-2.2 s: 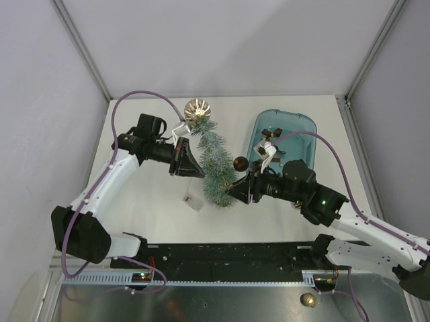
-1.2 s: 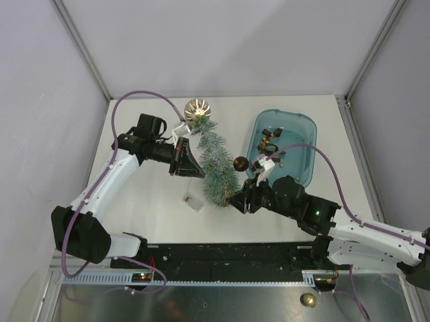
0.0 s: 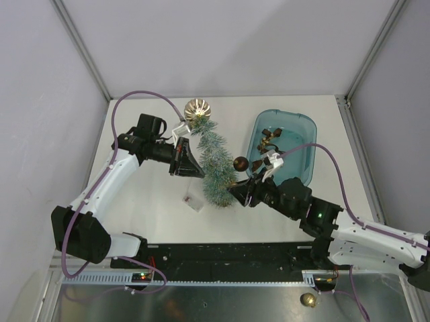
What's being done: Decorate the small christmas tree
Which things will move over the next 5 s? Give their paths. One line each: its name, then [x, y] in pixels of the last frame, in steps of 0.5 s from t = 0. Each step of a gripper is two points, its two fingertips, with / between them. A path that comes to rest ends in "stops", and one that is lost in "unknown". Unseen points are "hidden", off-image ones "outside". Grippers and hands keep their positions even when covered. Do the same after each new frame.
small gold bauble: [232, 186] [226, 187] [225, 190] [227, 221] [208, 254] [182, 288] [198, 291] [190, 292] [185, 294] stops
brown ribbon with gold bells: [269, 142] [269, 142] [269, 142] [269, 142] [269, 142] [269, 142] [269, 142] [269, 142] [270, 141] [272, 138] [272, 124]
robot's left gripper: [205, 175]/[205, 175] [205, 175]/[205, 175] [205, 175]/[205, 175] [205, 175]/[205, 175] [205, 175]/[205, 175] [205, 175]/[205, 175] [205, 172]/[205, 172] [204, 168]/[204, 177] [199, 166]/[200, 183] stops
robot's right gripper: [228, 188]/[234, 184] [221, 191]/[226, 187] [222, 194]/[228, 190] [223, 190]/[232, 187] [226, 202]/[236, 198] [233, 208]/[243, 204] [266, 176]/[275, 177] [267, 163]/[278, 166] [263, 141]/[274, 144] [271, 142]/[271, 143] [271, 120]/[271, 120]

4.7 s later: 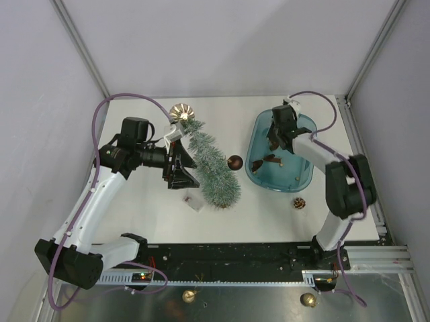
brown ribbon with gold bells: [274, 135] [270, 114] [237, 140] [216, 158] [215, 161] [215, 163] [214, 166] [214, 168] stops
robot's left gripper: [198, 167]/[200, 184] [200, 165]/[201, 182] [201, 163]/[202, 179] [202, 163]/[202, 179] [204, 165]/[204, 181] [205, 166]/[204, 183] [205, 166]/[204, 183] [203, 166]/[203, 184] [197, 170]/[200, 189] [194, 171]/[198, 191] [192, 173]/[198, 193]
robot's right gripper: [272, 134]/[272, 134] [268, 123]/[268, 123] [248, 150]/[248, 150] [217, 170]/[217, 170] [215, 173]/[216, 172] [216, 177]/[220, 174] [219, 177]/[232, 168] [235, 168]/[252, 158] [259, 142]/[277, 140] [263, 153]/[279, 155] [255, 167]/[265, 169]

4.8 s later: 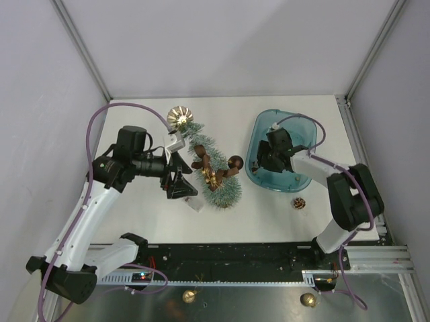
small brown ribbon bow: [265, 162] [268, 160] [271, 158] [271, 155] [269, 145] [267, 136] [257, 133] [233, 141] [220, 150] [219, 155] [223, 156]
robot's right gripper: [256, 165]/[269, 168] [259, 163]/[261, 164] [270, 144]/[270, 144] [267, 150]/[277, 153] [268, 152]/[275, 155] [272, 151]/[272, 151] [270, 119]/[270, 119] [234, 138]/[234, 138] [219, 149]/[219, 149] [216, 156]/[220, 154] [236, 142]/[245, 140]

